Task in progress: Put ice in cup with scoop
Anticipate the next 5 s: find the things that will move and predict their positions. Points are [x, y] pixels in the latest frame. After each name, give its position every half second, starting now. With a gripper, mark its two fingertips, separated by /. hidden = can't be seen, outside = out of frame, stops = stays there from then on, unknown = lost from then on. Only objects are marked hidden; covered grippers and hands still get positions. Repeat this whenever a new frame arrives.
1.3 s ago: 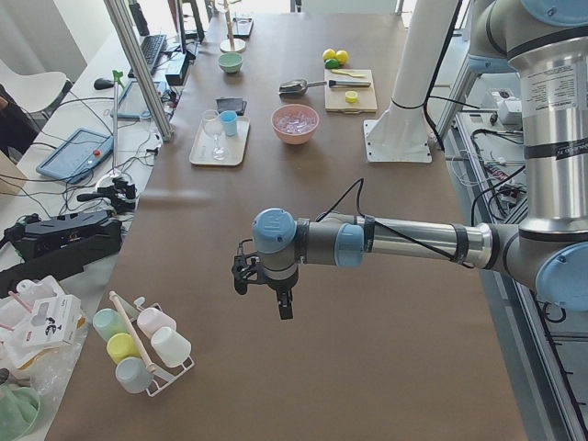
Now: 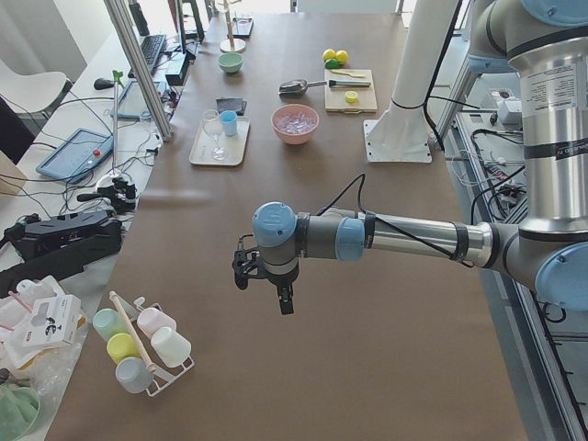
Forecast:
robot's left gripper: [287, 308]/[284, 276] [288, 307]/[285, 276] [288, 307]/[285, 276] [288, 303]/[286, 271] [286, 279]/[287, 248] [281, 252]/[290, 225] [279, 235]/[294, 211] [280, 222]/[299, 203] [276, 212]/[297, 196] [276, 205]/[298, 191] [277, 201]/[298, 189]
robot's right gripper: [299, 6]/outside [296, 4]/outside [296, 15]/[294, 7] [303, 47]/[301, 39] [318, 72]/[316, 63] [320, 82]/[318, 72] [322, 90]/[321, 80] [323, 91]/[322, 82] [323, 91]/[323, 83] [324, 90]/[324, 87] [323, 84]/[323, 81]

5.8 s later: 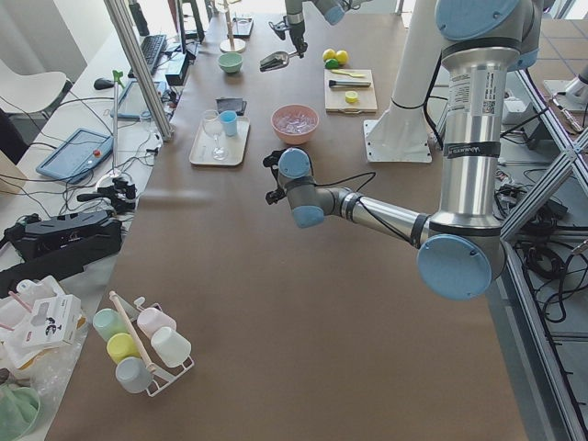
metal scoop: [277, 61] [282, 61] [289, 61] [297, 64] [305, 75] [306, 81] [306, 86] [305, 91] [306, 94] [306, 98] [304, 102]
robot's left gripper: [275, 201]/[297, 190] [281, 174]/[303, 167] [292, 168]/[313, 162] [288, 163]/[309, 158] [284, 158]/[305, 153] [281, 156]/[301, 151] [279, 153]/[299, 148] [287, 153]/[307, 148] [292, 150]/[312, 145] stops
robot's right gripper: [305, 57]/[303, 55] [309, 50]/[306, 48] [310, 44]/[307, 43] [317, 38]/[313, 37] [326, 46]/[322, 45] [326, 55]/[322, 54] [325, 59]/[321, 58] [324, 60]/[320, 59] [325, 62]/[321, 61] [325, 67]/[321, 65] [323, 72]/[319, 71]

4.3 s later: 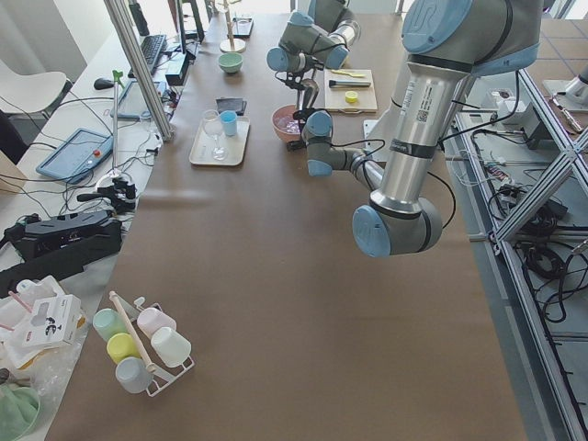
metal scoop: [307, 96] [305, 100] [303, 104] [302, 107] [302, 109] [303, 110] [304, 110] stops
robot's right gripper: [326, 64]/[322, 62] [325, 69]/[321, 68] [322, 75]/[318, 74] [319, 81]/[315, 80] [318, 85]/[314, 83] [320, 87]/[316, 85] [319, 90]/[315, 88] stops

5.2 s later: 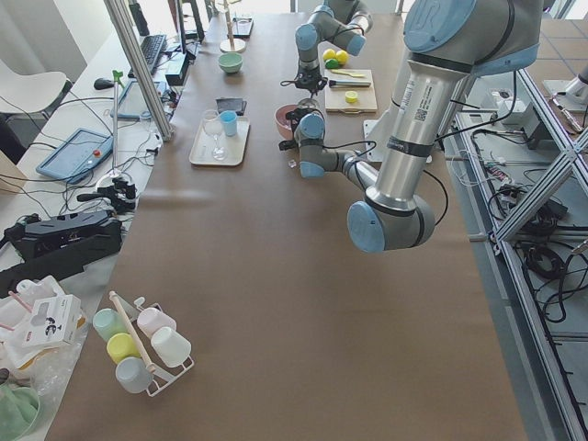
metal scoop: [309, 108] [304, 102] [299, 96] [291, 90] [282, 84] [272, 78] [263, 75] [262, 81] [262, 87] [258, 90] [252, 92]
robot's left gripper: [285, 148]/[305, 144] [285, 149]/[305, 145] [285, 149]/[305, 145] [285, 149]/[305, 145] [286, 149]/[306, 145] [283, 153]/[304, 149] [286, 168]/[308, 163] [285, 201]/[307, 191] [286, 247]/[306, 229] [292, 289]/[300, 261] [298, 307]/[297, 275]
robot's right gripper: [319, 94]/[315, 93] [319, 91]/[314, 90] [315, 84]/[311, 83] [310, 82]/[306, 82] [305, 80]/[301, 79] [298, 78]/[295, 76] [289, 81]/[287, 79] [294, 82]/[291, 80] [295, 83]/[293, 81] [287, 88]/[286, 86] [280, 88]/[279, 87]

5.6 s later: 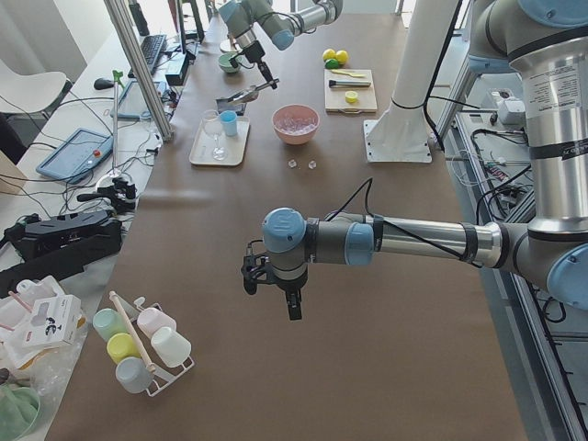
metal scoop: [245, 95] [246, 95] [247, 95] [247, 93] [247, 93] [247, 94] [247, 94] [248, 93] [248, 93] [249, 93] [251, 84]
robot's left gripper: [296, 313]/[293, 281] [292, 313]/[288, 281] [286, 311]/[281, 281] [292, 303]/[285, 271] [293, 304]/[284, 273] [292, 312]/[283, 280] [287, 310]/[279, 278] [286, 323]/[278, 290] [286, 334]/[279, 301] [281, 337]/[279, 303] [280, 340]/[284, 305]

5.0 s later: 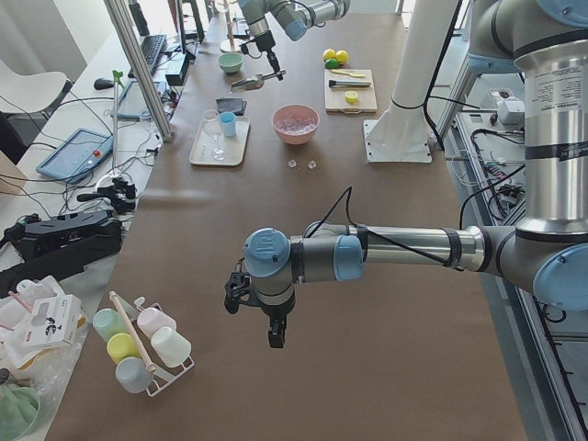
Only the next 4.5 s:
metal scoop: [251, 83] [267, 75] [279, 73] [284, 78] [288, 83] stops
robot's right gripper: [285, 78]/[284, 78] [294, 77]/[294, 75] [309, 71]/[309, 68] [314, 77]/[315, 75] [316, 86]/[316, 83] [317, 87]/[317, 85] [317, 89]/[317, 84] [318, 90]/[318, 80] [314, 83]/[314, 74] [306, 72]/[304, 64]

